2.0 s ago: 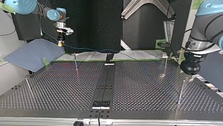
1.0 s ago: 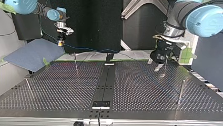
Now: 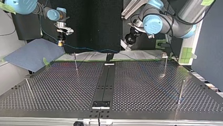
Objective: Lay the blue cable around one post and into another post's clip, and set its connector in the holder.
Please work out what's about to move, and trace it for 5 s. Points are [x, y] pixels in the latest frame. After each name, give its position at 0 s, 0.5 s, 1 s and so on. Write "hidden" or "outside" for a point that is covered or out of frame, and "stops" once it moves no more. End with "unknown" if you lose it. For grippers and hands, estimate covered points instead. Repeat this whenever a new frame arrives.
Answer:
robot's left gripper: [127, 45] [120, 33] [118, 40] [115, 48] [115, 47] [115, 45] [114, 47] [113, 49] [111, 50] [109, 50] [110, 52]
robot's right gripper: [61, 44] [61, 44] [61, 44] [61, 44] [58, 44] [57, 45] [59, 44] stops

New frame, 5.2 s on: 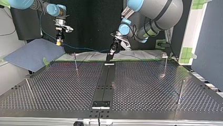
blue cable: [141, 61] [141, 61] [141, 61] [141, 60] [142, 60] [141, 59] [140, 59] [138, 60] [134, 62] [131, 62] [130, 63]
robot's left gripper: [111, 53] [112, 53] [111, 52] [111, 52] [110, 51] [111, 52] [106, 49] [101, 46] [101, 47] [99, 48] [98, 47]
robot's right gripper: [60, 43] [60, 43] [59, 43] [59, 43] [59, 43] [59, 43] [57, 43] [54, 44] [55, 45] [53, 48] [53, 50]

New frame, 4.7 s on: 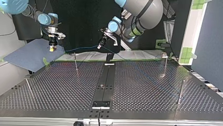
blue cable: [131, 62] [130, 63] [129, 63] [131, 63] [131, 64] [130, 66] [129, 69] [127, 72] [127, 72] [128, 70] [129, 68]
robot's left gripper: [99, 48] [97, 47] [96, 48] [96, 52] [97, 54] [98, 57] [99, 59] [100, 62] [100, 62] [100, 61] [98, 58]
robot's right gripper: [53, 49] [52, 50] [50, 50] [50, 50] [50, 51] [49, 52] [52, 51] [50, 55] [49, 57] stops

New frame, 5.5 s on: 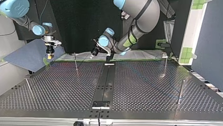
robot's left gripper: [92, 56] [84, 49] [81, 47] [82, 48] [83, 48] [86, 48] [86, 49] [87, 49] [88, 50] [89, 50] [90, 50]
robot's right gripper: [51, 57] [51, 57] [51, 57] [52, 57] [52, 57] [52, 57] [52, 57] [53, 56] [56, 54] [54, 51] [52, 50]

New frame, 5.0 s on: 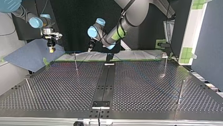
robot's left gripper: [90, 50] [91, 49] [91, 44] [91, 43] [91, 46] [94, 49] [96, 53] [96, 53] [93, 54] [92, 53] [92, 53]
robot's right gripper: [52, 50] [51, 49] [51, 48] [49, 46] stops

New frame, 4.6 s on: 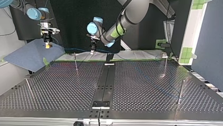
robot's right gripper: [49, 46] [49, 46] [47, 48] [47, 49] stops

